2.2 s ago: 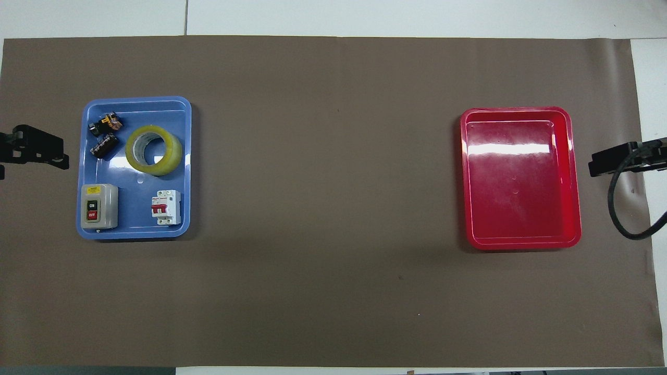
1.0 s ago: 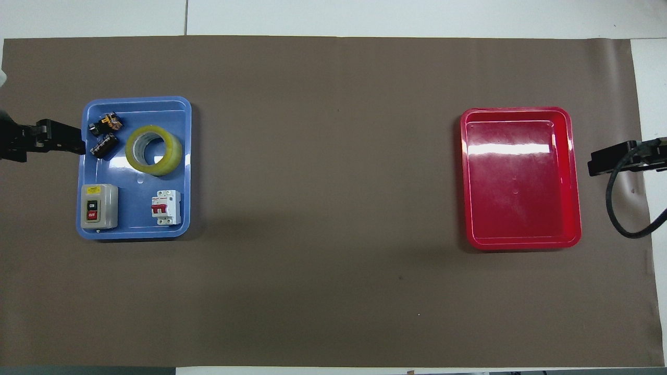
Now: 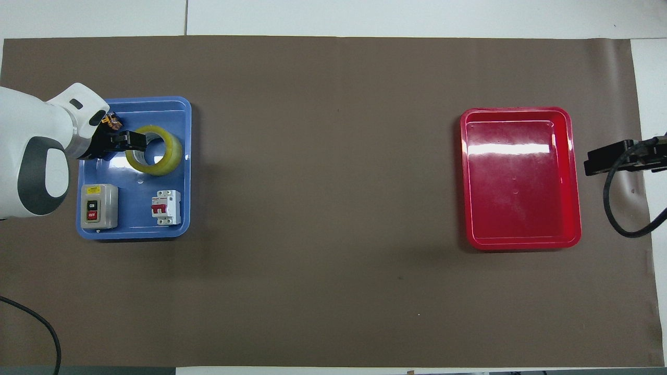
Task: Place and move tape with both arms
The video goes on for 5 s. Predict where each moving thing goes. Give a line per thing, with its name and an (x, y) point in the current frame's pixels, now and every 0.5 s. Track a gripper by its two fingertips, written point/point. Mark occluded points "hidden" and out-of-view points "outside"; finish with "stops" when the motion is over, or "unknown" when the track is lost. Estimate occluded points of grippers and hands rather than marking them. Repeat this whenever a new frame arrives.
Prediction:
yellow tape roll: (153, 150) (153, 150) (152, 147) (163, 137) (237, 138) (313, 169) (332, 180) stops
robot's left gripper: (139, 144)/(100, 150) (146, 146)/(109, 153) (142, 151)/(129, 153) (132, 135)/(123, 137) (224, 141)/(215, 142) (305, 177)/(297, 179) (318, 180)/(306, 184) (319, 161)/(282, 173) (225, 149)/(180, 156) (127, 143)/(76, 151) (75, 149)/(19, 158)
robot's right gripper: (654, 164)/(591, 168) (654, 164)/(591, 168) (654, 164)/(591, 168) (654, 164)/(591, 168) (654, 164)/(591, 168) (654, 164)/(591, 168) (653, 165)/(590, 168) (641, 162)/(579, 167) (479, 149)/(430, 154) (384, 162)/(345, 168) (367, 173)/(332, 181)

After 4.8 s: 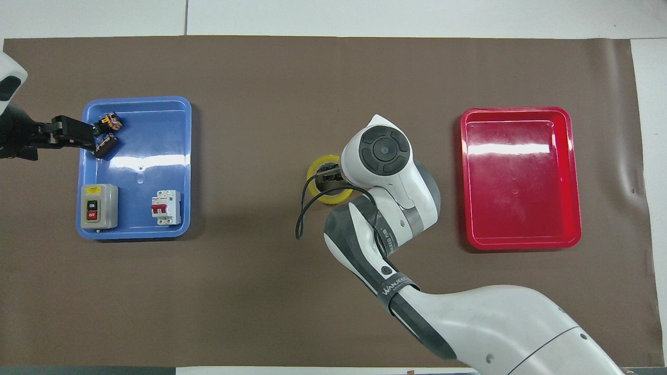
yellow tape roll: (330, 179) (330, 179) (333, 184) (385, 158) (452, 149) (506, 165) (519, 176) (517, 178) stops
robot's left gripper: (89, 143)/(34, 153) (77, 156)/(22, 164) stops
robot's right gripper: (369, 168)/(333, 175) (368, 176)/(336, 185) (358, 179)/(350, 181) (387, 157)/(378, 159) (492, 142)/(482, 144) (535, 159)/(526, 161) (538, 170)/(529, 173) (538, 169)/(530, 172) (540, 169)/(525, 174) (558, 150)/(518, 158) (614, 150)/(561, 148)

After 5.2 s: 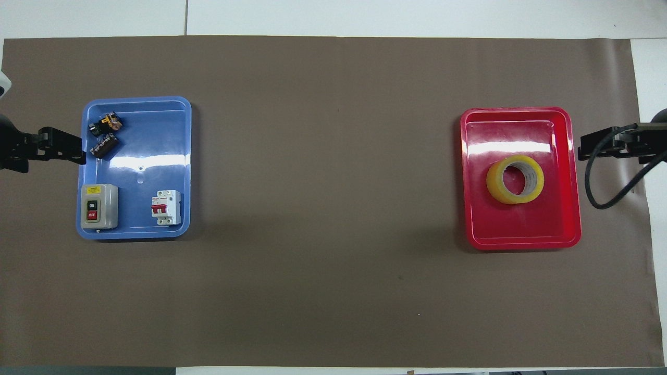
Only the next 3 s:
robot's right gripper: (640, 156)/(582, 153) outside/(614, 167) outside/(601, 165) (661, 165)/(593, 166) outside/(601, 162) (665, 163)/(598, 162) (664, 166)/(598, 165)

